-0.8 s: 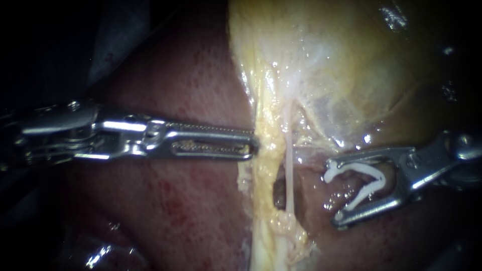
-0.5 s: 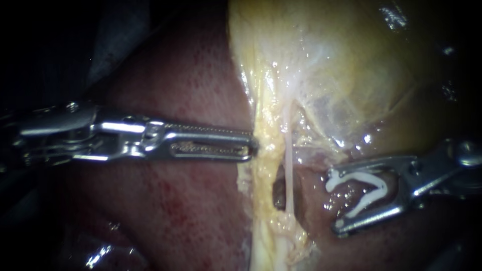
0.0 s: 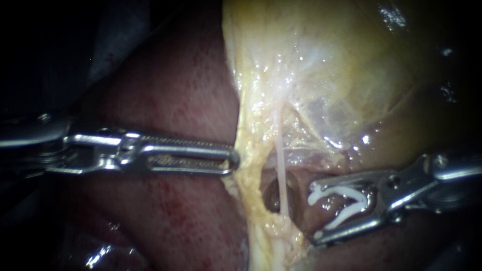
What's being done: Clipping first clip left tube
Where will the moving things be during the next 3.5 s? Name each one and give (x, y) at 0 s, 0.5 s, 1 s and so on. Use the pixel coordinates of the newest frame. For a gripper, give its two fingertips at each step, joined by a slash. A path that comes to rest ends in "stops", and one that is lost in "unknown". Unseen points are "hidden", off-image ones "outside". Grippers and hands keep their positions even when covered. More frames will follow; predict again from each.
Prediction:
white surgical clip: (339, 205) (297, 215) (285, 212) (269, 218) (251, 228) (243, 227) (244, 222) (246, 218)
left gripper: (238, 157)/(234, 166) (232, 166)/(228, 175) (234, 171)/(230, 178) stops
right gripper: (311, 186)/(313, 242) (270, 196)/(270, 250) (258, 194)/(256, 244) (242, 200)/(243, 250) (225, 212)/(227, 258) (220, 218)/(219, 253) (220, 219)/(221, 240) (221, 220)/(223, 230)

